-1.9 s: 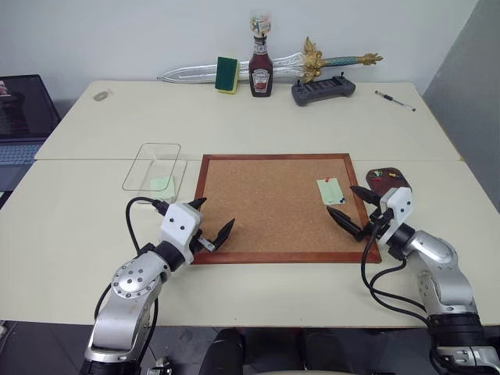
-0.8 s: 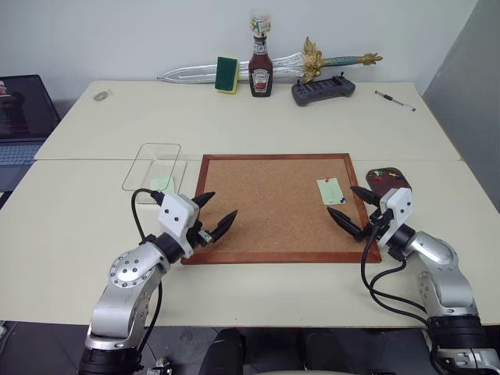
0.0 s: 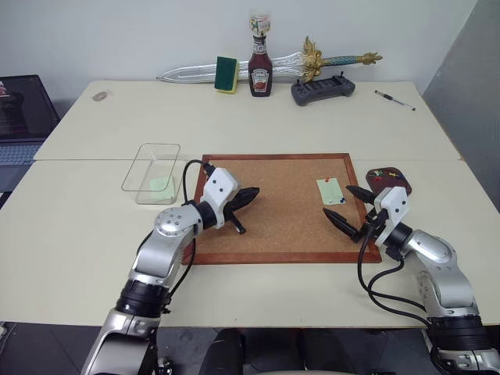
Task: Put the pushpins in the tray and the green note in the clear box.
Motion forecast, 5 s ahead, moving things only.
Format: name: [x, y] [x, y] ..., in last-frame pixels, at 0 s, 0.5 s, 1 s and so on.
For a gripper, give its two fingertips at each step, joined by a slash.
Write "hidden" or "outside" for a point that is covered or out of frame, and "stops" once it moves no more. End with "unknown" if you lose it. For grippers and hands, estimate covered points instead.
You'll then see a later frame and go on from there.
red pushpin: [327, 180] [327, 180] [327, 180] [325, 180] [324, 180] hidden hidden hidden hidden hidden [387, 173]
left gripper: [259, 188]/[259, 191] [264, 197]/[266, 200] [267, 200]/[268, 202] [267, 202]/[269, 204] [267, 204]/[269, 206] [268, 205]/[269, 207] [267, 206]/[269, 209] stops
right gripper: [323, 208]/[346, 187] [321, 207]/[345, 189] [314, 191]/[337, 174] [314, 184]/[334, 168] [321, 180]/[329, 173] [323, 178]/[327, 174] [323, 175]/[326, 171] [338, 173]/[340, 170] [367, 177]/[369, 174] [380, 180]/[386, 175] [376, 180]/[392, 172]

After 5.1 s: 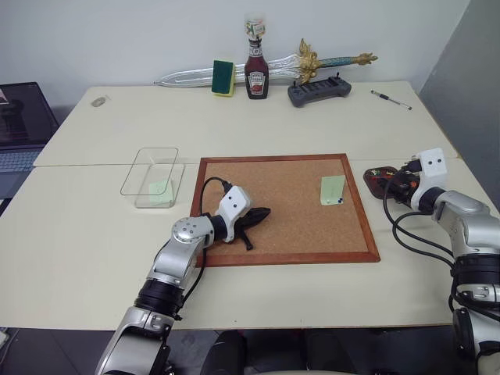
right gripper: [376, 180]/[393, 171] [337, 205]/[352, 189] [327, 209]/[340, 193] [331, 203]/[338, 193] [334, 197]/[336, 193] [334, 196]/[336, 193] [336, 198]/[337, 196] [337, 200]/[338, 198] [338, 199]/[340, 197] [341, 187]/[342, 184] [376, 180]/[378, 177]

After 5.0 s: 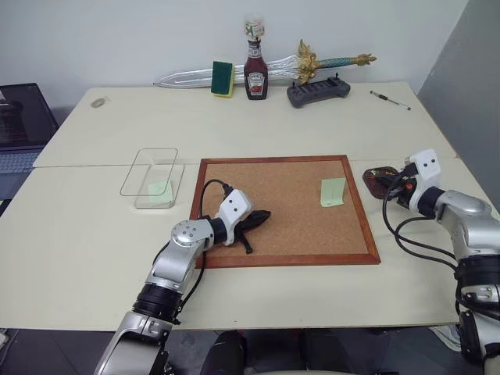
green note: [333, 192] [333, 192] [333, 192] [333, 192] [333, 192] [333, 193] [332, 188] [330, 183] [329, 178] [324, 179] [317, 179]
left gripper: [270, 211]/[271, 213] [269, 212]/[270, 213] [269, 212]/[270, 214] [270, 212]/[271, 214] [270, 212]/[272, 214] [270, 212]/[272, 214] [270, 209]/[274, 215] [269, 206]/[277, 217] [267, 200]/[281, 217] [282, 178]/[302, 196] [296, 168]/[316, 183]
right gripper: [376, 180]/[378, 177] [378, 183]/[392, 174] [357, 199]/[376, 182] [333, 209]/[347, 191] [324, 210]/[331, 198] [327, 204]/[328, 202] [325, 200]/[326, 197] [323, 194]/[324, 191] [321, 190]/[323, 187] [317, 190]/[318, 187] [311, 192]/[313, 189]

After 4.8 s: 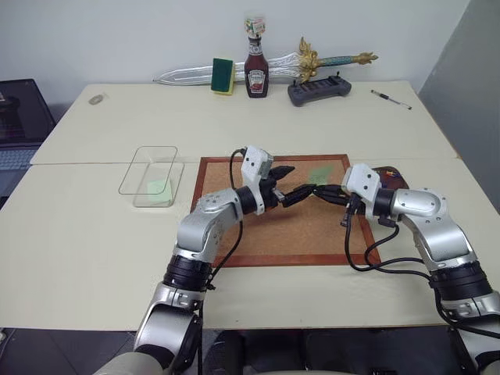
green note: [319, 180] [313, 179] [309, 177] [304, 175] [299, 177] [287, 184] [285, 181] [283, 179] [257, 167] [171, 163] [141, 168]
left gripper: [295, 167]/[316, 185] [298, 170]/[317, 180] [305, 174]/[316, 178] [311, 177]/[312, 179] [307, 176]/[309, 178] [294, 183]/[295, 184] [292, 180]/[294, 182] [290, 178]/[292, 180] [262, 166]/[264, 167] [173, 162]/[175, 163] [135, 158]/[146, 160]
right gripper: [312, 191]/[314, 188] [309, 192]/[311, 189] [307, 192]/[309, 189] [309, 185]/[311, 182] [310, 177]/[312, 173] [365, 159]/[367, 156] [368, 162]/[370, 159] [370, 164]/[373, 162] [345, 164]/[371, 146] [271, 189]/[281, 156] [241, 196]/[246, 158]

